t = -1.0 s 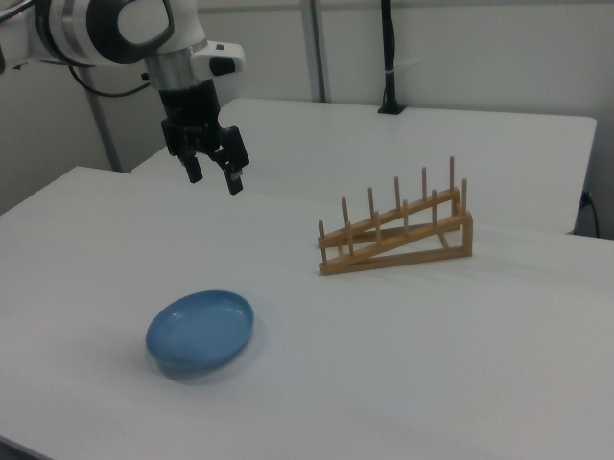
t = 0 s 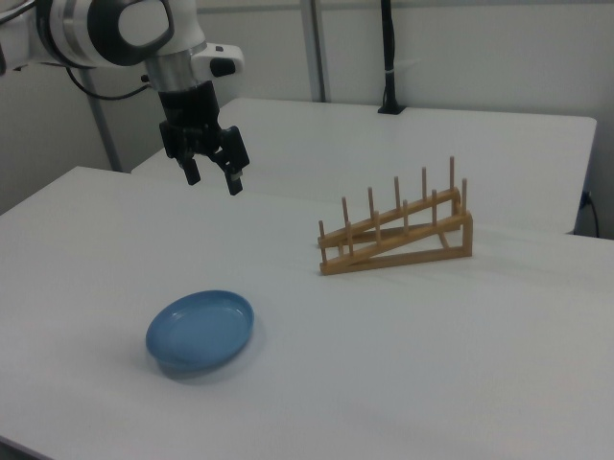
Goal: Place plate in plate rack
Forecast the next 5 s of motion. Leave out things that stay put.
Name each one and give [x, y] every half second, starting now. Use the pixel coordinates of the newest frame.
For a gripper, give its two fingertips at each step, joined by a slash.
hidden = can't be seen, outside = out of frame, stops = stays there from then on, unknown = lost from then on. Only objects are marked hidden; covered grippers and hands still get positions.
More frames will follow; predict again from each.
blue plate: [200, 331] [200, 331] [200, 330] [203, 330] [207, 329] [224, 278] [264, 223] [325, 178] [379, 143] [390, 155] [400, 167]
gripper: [237, 192]/[199, 183] [253, 216]/[205, 214] [276, 286]/[230, 290] [269, 323]/[248, 326] [262, 327]/[257, 327] [274, 288]/[271, 289] [299, 188]/[297, 188] [359, 135]/[357, 135] [391, 151]/[390, 151] [401, 153]/[399, 153] [412, 168]/[411, 168]

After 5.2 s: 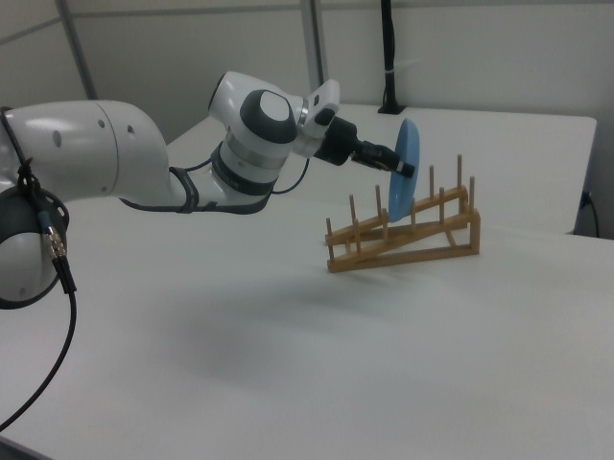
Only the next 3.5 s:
blue plate: [404, 171] [402, 179] [401, 187] stops
gripper: [412, 171]/[411, 171] [409, 172]/[408, 172] [408, 182]/[400, 183] [401, 177]/[378, 180] [369, 146]/[348, 137] [292, 169]/[271, 157] [229, 198]/[196, 190] [218, 205]/[184, 197]

